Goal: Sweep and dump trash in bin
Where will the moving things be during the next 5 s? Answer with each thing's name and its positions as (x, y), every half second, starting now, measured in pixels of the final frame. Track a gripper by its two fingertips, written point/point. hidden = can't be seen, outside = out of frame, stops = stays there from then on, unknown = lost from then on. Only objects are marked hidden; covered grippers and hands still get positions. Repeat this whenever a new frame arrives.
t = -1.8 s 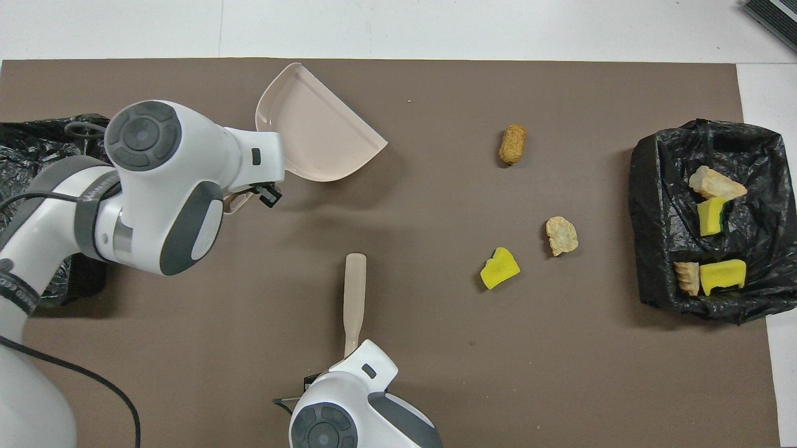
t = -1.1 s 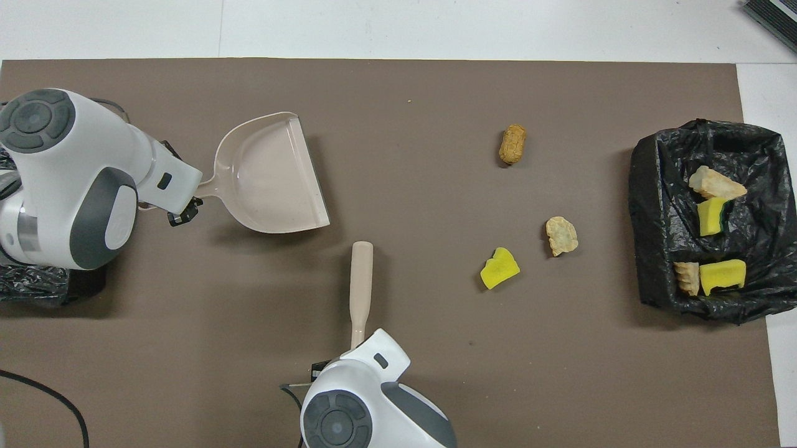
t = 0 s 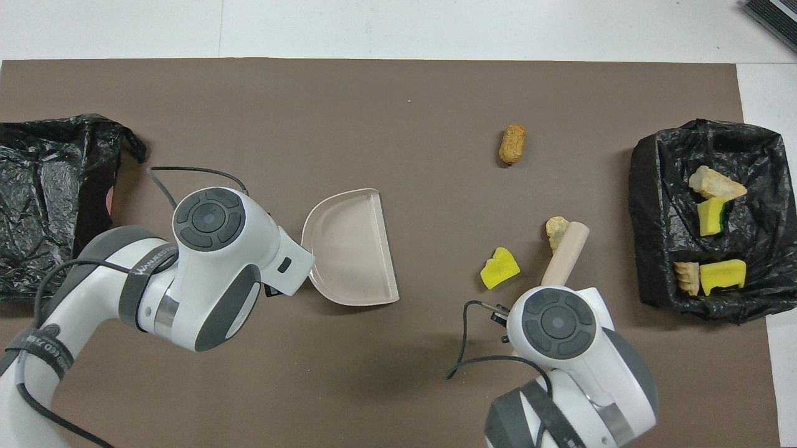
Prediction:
beige dustpan: (340, 250) (326, 254) (320, 254) (320, 254) (320, 254) (320, 254) (316, 253) (317, 251) (316, 247) stops
beige hand brush: (552, 286) (583, 283) (551, 289) (485, 294) (444, 267) (398, 264) (355, 293) (383, 252) (398, 227) (373, 248) (365, 249)
yellow sponge piece: (499, 268) (499, 268) (493, 270) (460, 275) (417, 254) (371, 254) (324, 285) (328, 282) (330, 277) (324, 272) (320, 271)
pale food scrap: (562, 235) (562, 235) (539, 234) (470, 232) (428, 211) (387, 201) (367, 211) (366, 211) (364, 210) (341, 226) (323, 237)
robot's left gripper: (279, 266)/(276, 251) (264, 273)/(261, 258) (258, 275)/(254, 260) stops
robot's right gripper: (533, 336)/(520, 329) (577, 331)/(563, 326) (552, 336)/(539, 332) (485, 344)/(471, 341) (445, 311)/(431, 309) (399, 312)/(386, 311) (355, 351)/(341, 353) (369, 325)/(355, 326) (418, 268)/(405, 270) (394, 292)/(382, 296) (382, 299)/(369, 304)

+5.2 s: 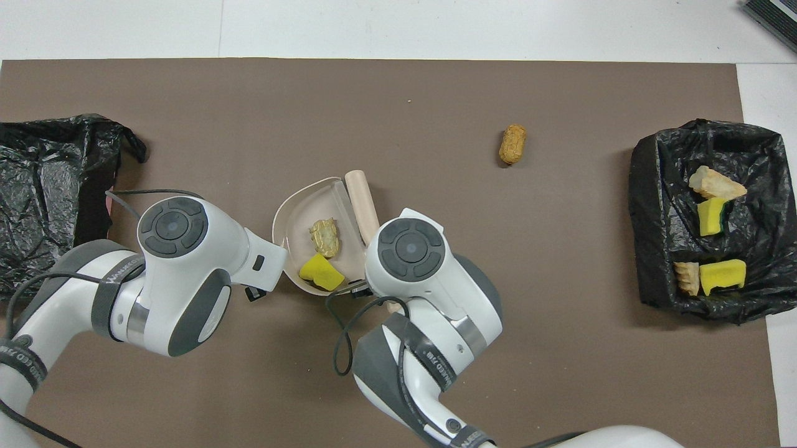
beige dustpan: (315, 241) (316, 240) (316, 239) (316, 239) (316, 239) (316, 239) (315, 238) (310, 233) (280, 212) (218, 178) (108, 164)
beige hand brush: (372, 238) (446, 187) (519, 146) (526, 150) (468, 183) (391, 218) (364, 234) (368, 229) (370, 271) (365, 345) (370, 374)
yellow sponge piece: (321, 271) (321, 270) (321, 269) (321, 269) (321, 269) (321, 268) (319, 267) (318, 262) (295, 243) (239, 209) (130, 189)
pale food scrap: (324, 236) (324, 234) (324, 233) (324, 233) (324, 233) (321, 233) (314, 233) (312, 228) (283, 208) (219, 175) (154, 156)
golden brown nugget: (512, 144) (512, 144) (512, 144) (496, 150) (441, 177) (363, 217) (336, 232) (336, 225) (306, 202) (243, 163) (125, 142)
robot's left gripper: (258, 273)/(252, 259) (258, 271)/(252, 257) (258, 270)/(252, 257) (258, 270)/(252, 257) (259, 271)/(252, 257) (259, 271)/(252, 257) (259, 271)/(252, 257) (254, 269)/(247, 255) (239, 259)/(230, 247) (171, 234)/(159, 223) (55, 223)/(39, 215)
robot's right gripper: (392, 283)/(379, 287) (463, 227)/(450, 230) (546, 179)/(532, 182) (562, 190)/(549, 193) (488, 217)/(476, 221) (416, 257)/(404, 262) (385, 280)/(372, 286) (394, 275)/(381, 280) (394, 319)/(380, 322) (377, 406)/(362, 408) (384, 436)/(370, 438)

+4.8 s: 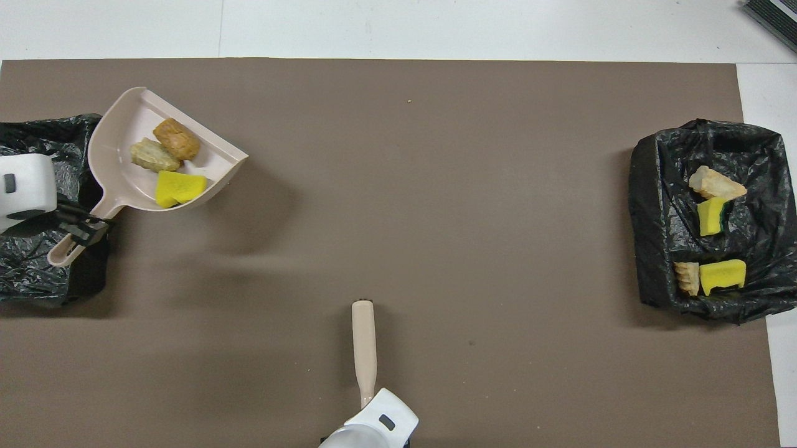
beige dustpan: (152, 159) (41, 171) (4, 197) (4, 235) hidden hidden hidden hidden hidden (17, 121) (98, 105)
yellow sponge piece: (179, 188) (55, 192) hidden hidden hidden hidden hidden (19, 163) (24, 152) hidden (24, 152)
pale food scrap: (154, 156) hidden hidden (8, 207) (21, 199) stops
golden brown nugget: (176, 139) (48, 147) hidden (46, 202) (65, 190) stops
robot's left gripper: (104, 224)/(90, 214) outside outside outside outside outside outside outside outside outside (64, 168)/(43, 161)
robot's right gripper: (377, 432)/(363, 433) (388, 436)/(374, 437) (385, 440)/(372, 441) (389, 436)/(364, 437) (387, 392)/(350, 390) (453, 280)/(409, 272) (523, 218)/(471, 207) (573, 198)/(516, 186) (647, 207)/(582, 194) (711, 231)/(636, 217) (748, 224)/(672, 209)

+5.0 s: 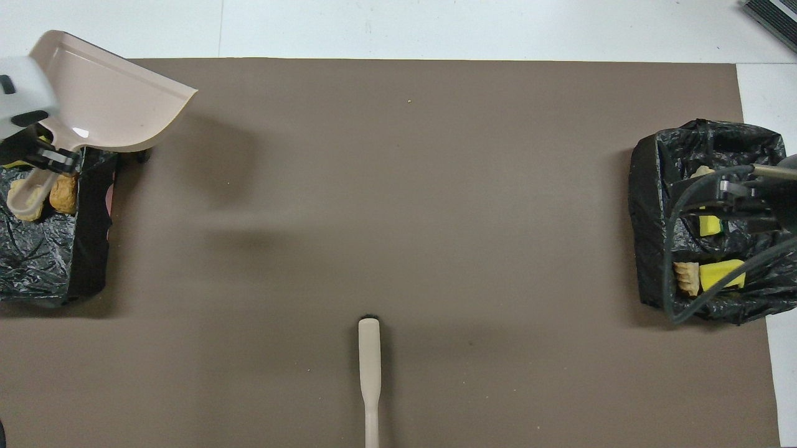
beige dustpan: (102, 105) (242, 133) (348, 159) (386, 178) (397, 185) stops
robot's left gripper: (72, 168)/(51, 161) (247, 187)/(228, 187) (374, 218)/(357, 218) (390, 238)/(375, 237) (397, 237)/(371, 235) (341, 203)/(292, 207) (249, 197)/(196, 199) (171, 205)/(112, 204) (138, 210)/(72, 211) (96, 226)/(22, 225) (98, 228)/(26, 226)
robot's right gripper: (748, 223)/(672, 209) (753, 210)/(677, 200) (765, 209)/(687, 197) stops

